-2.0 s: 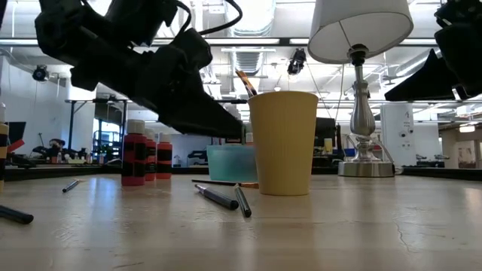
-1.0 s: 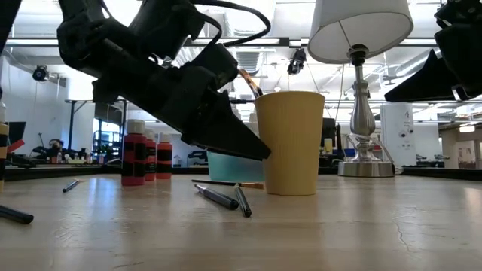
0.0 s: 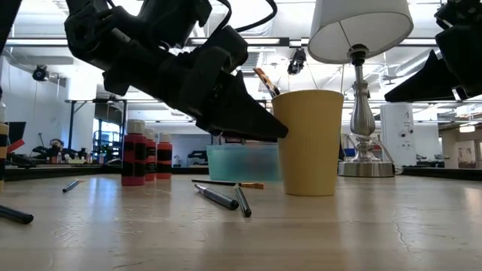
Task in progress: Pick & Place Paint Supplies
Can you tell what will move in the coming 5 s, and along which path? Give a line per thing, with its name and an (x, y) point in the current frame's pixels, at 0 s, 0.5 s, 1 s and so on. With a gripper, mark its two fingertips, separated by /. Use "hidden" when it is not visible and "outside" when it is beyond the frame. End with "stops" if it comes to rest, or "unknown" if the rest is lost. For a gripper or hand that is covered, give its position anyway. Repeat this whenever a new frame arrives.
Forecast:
yellow paper cup: (309, 142) (314, 142) (321, 142) (328, 142) stops
robot's left gripper: (278, 132)/(283, 127) (282, 127)/(288, 121) (288, 121)/(294, 114) (291, 115)/(299, 108) (292, 116)/(300, 109) (255, 155)/(253, 161) (259, 155)/(253, 156) (266, 162)/(259, 164) (270, 181)/(264, 187) (263, 190)/(259, 194) (258, 194)/(253, 198)

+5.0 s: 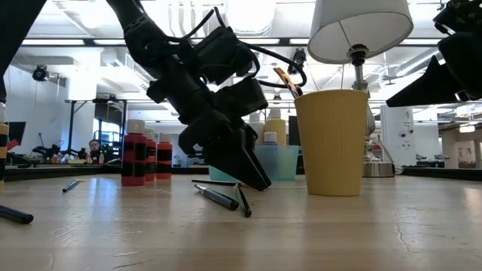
thin black paintbrush with orange bristles: (227, 184) (227, 184) (226, 184) (224, 184) (227, 184) (211, 156) (218, 101) (229, 54) (242, 20) (243, 8) hidden
robot's left gripper: (258, 194)/(253, 198) (255, 197)/(252, 199) (251, 199)/(249, 201) (250, 201)/(249, 201) (250, 196)/(250, 196) (240, 142)/(240, 142) (250, 70)/(250, 70) (249, 2)/(249, 2) outside outside outside
robot's right gripper: (388, 103)/(390, 104) (388, 103)/(390, 104) (388, 103)/(390, 104) (387, 103)/(391, 104) (387, 103)/(391, 104) (388, 106)/(392, 107) (389, 106)/(391, 106) (384, 96)/(386, 97) (367, 39)/(372, 42) outside outside

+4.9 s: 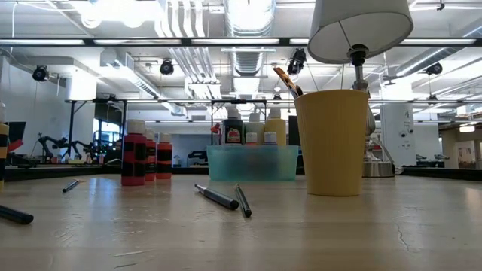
thin black paintbrush with orange bristles: hidden hidden hidden hidden hidden hidden (328, 21) (322, 35) (316, 52) (313, 79) (316, 92)
robot's left gripper: outside outside outside outside outside outside outside (203, 14)/(201, 8) (201, 23)/(199, 17) stops
robot's right gripper: outside outside outside outside outside outside outside outside (306, 25)/(306, 25) (301, 63)/(301, 63) (305, 80)/(305, 80)

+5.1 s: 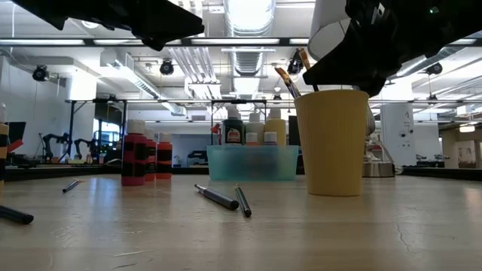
yellow paper cup: (332, 142) (332, 142) (332, 142) (332, 142) (332, 142) (332, 142) (332, 142) (332, 142) (332, 142) (322, 139) (329, 140)
thin black paintbrush with orange bristles: (317, 94) (307, 111) (307, 111) (307, 111) (307, 111) (307, 111) (307, 111) (309, 111) (310, 111) (297, 113) (303, 112)
thick black paintbrush with silver ferrule: (217, 197) (217, 197) (217, 197) (217, 197) (217, 197) (217, 197) (217, 197) (218, 197) (235, 192) (210, 189) (235, 138)
black paintbrush with gold ferrule: (242, 201) (242, 201) (242, 201) (242, 201) (242, 201) (242, 201) (242, 201) (242, 201) (270, 194) (264, 193) (264, 193)
robot's left gripper: (201, 24)/(199, 18) (201, 24)/(199, 18) (199, 32)/(197, 25) (189, 58)/(181, 52) (189, 141)/(179, 143) (199, 164)/(188, 168) (205, 182)/(193, 187) (202, 186)/(192, 191) (188, 193)/(184, 194) (163, 179)/(163, 179) (191, 150)/(191, 150)
robot's right gripper: (305, 80)/(305, 80) (304, 65)/(306, 75) (329, 22)/(327, 42) (339, 8)/(335, 33) (340, 18)/(336, 37) (341, 18)/(337, 40) stops

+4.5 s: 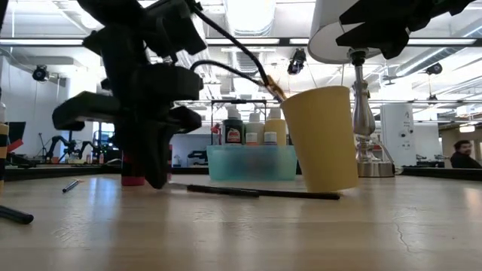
yellow paper cup: (322, 139) (329, 140) (336, 141) stops
thin black paintbrush with orange bristles: (297, 113) (303, 112) (310, 112) stops
thick black paintbrush with silver ferrule: (210, 189) (235, 138) (260, 87) hidden hidden hidden (252, 9) (271, 16) (288, 18) hidden hidden
robot's left gripper: (163, 179)/(163, 179) (191, 150)/(191, 150) (204, 108)/(204, 108) (224, 40)/(224, 39) outside outside (211, 31)/(211, 31) (218, 38)/(218, 38) (244, 17)/(244, 17) outside outside
robot's right gripper: (341, 23)/(338, 42) (342, 20)/(337, 43) (343, 19)/(338, 42) outside outside outside outside outside outside outside outside

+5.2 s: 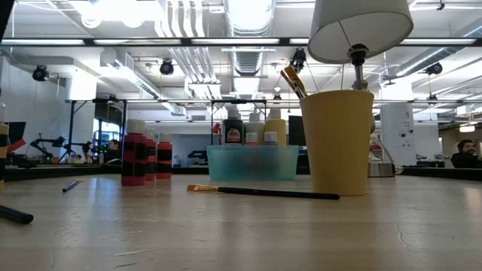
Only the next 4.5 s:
robot's right gripper: outside outside (317, 12)/(317, 13) outside outside outside outside outside outside outside

